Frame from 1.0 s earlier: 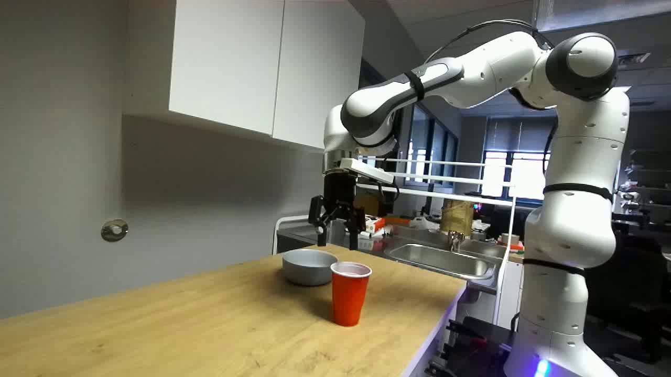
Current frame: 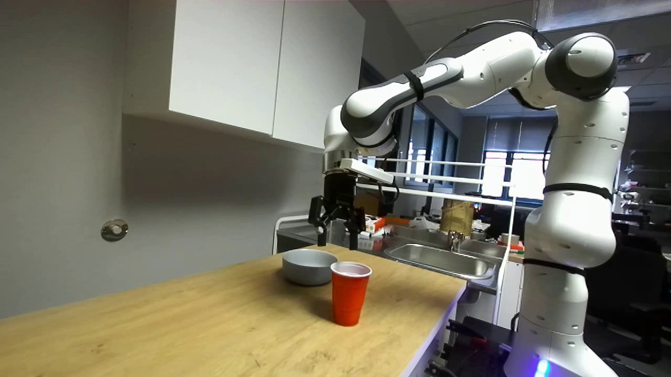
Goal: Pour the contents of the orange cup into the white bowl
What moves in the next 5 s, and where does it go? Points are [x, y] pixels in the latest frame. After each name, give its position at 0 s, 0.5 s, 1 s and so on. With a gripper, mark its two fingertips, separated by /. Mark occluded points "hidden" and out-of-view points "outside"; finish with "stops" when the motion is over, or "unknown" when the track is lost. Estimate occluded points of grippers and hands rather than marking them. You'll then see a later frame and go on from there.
orange plastic cup: [349, 293] [349, 293] [349, 293] [349, 293] [348, 293] [347, 292] [346, 293] [346, 294] [343, 296] [330, 289] [311, 268]
gripper: [352, 248]/[323, 244] [352, 248]/[325, 243] [370, 260]/[348, 256] [368, 274]/[351, 276] [365, 271]/[351, 277] [358, 261]/[345, 266] [345, 267]/[329, 273] [342, 283]/[328, 290] [335, 289]/[331, 291] [327, 280]/[326, 281] [310, 254]/[310, 254]

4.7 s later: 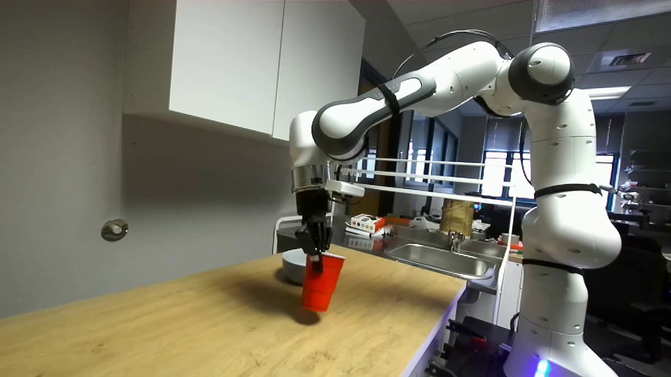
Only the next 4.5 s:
orange plastic cup: [322, 281] [302, 256] [293, 243] [289, 232] [299, 227] [308, 224] [311, 222] [307, 225] [298, 232] [301, 226]
gripper: [319, 269]/[319, 269] [301, 244]/[301, 244] [290, 229]/[290, 229] [293, 222]/[293, 222] [307, 215]/[307, 215] [318, 213]/[318, 212] [320, 210]/[320, 210] [316, 214]/[316, 214] [307, 220]/[307, 219] [308, 214]/[308, 214]

